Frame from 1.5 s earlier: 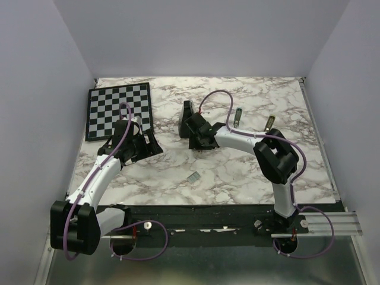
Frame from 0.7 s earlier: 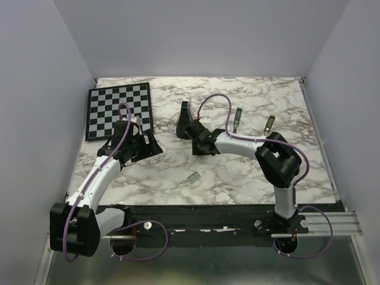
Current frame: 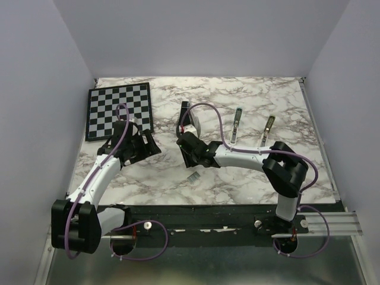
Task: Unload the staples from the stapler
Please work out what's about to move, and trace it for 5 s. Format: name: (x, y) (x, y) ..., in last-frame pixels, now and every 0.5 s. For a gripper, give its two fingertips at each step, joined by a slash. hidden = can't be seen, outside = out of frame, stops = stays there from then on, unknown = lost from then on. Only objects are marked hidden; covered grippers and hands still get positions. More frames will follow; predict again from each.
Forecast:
robot's left gripper: (145, 157)/(160, 151) (141, 160)/(155, 152) (145, 162)/(158, 155) (151, 165)/(163, 158) (155, 168)/(167, 161) (157, 167)/(168, 161) (156, 162)/(167, 157) (158, 168)/(167, 163) (160, 171)/(168, 166) (159, 167)/(168, 162) (159, 166)/(167, 162)
robot's right gripper: (187, 162)/(193, 159) (170, 178)/(176, 172) (179, 169)/(186, 163) (188, 166)/(194, 160) (193, 172)/(199, 167) (199, 177)/(206, 172) (193, 188)/(201, 182) (193, 187)/(200, 182) (192, 187)/(197, 183) (188, 192)/(192, 188) (182, 192)/(186, 188)

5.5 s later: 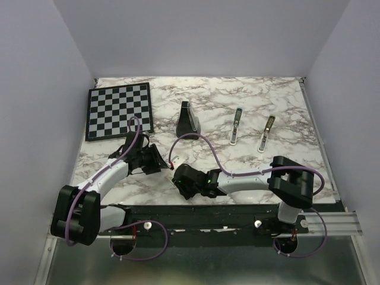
robot's left gripper: (161, 169)/(168, 166) (163, 173)/(169, 170) (164, 175)/(168, 173) (166, 176)/(167, 175) (164, 175)/(167, 172) (155, 167)/(157, 166) (159, 178)/(161, 176) (159, 171)/(161, 169) (160, 171)/(161, 170) (165, 177)/(166, 176) (160, 173)/(163, 171)

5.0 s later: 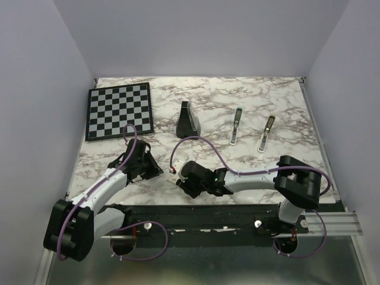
robot's left gripper: (160, 173)/(162, 171) (159, 172)/(166, 169) (162, 175)/(167, 172) (163, 177)/(167, 174) (163, 178)/(167, 176) (165, 177)/(169, 175) (165, 179)/(170, 177) (162, 168)/(168, 165) (161, 172)/(164, 171) (164, 173)/(167, 172) (164, 173)/(167, 172)

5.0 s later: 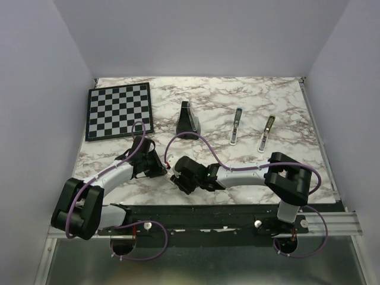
robot's right gripper: (180, 188)/(183, 183) (179, 187)/(182, 183) (177, 187)/(182, 180) (183, 181)/(187, 177) (197, 191)/(197, 191) (189, 191)/(189, 191) (186, 188)/(186, 188) (183, 186)/(183, 186) (184, 185)/(184, 185) (193, 185)/(193, 185) (188, 186)/(188, 186)

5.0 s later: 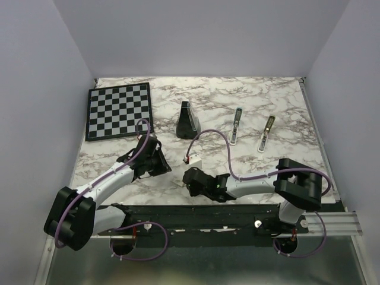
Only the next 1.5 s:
robot's left gripper: (167, 171)/(171, 169) (165, 165)/(169, 164) (150, 133)/(167, 135) (146, 134)/(162, 139)
robot's right gripper: (187, 186)/(187, 186) (186, 181)/(187, 181) (206, 168)/(225, 163) (230, 156)/(246, 152)

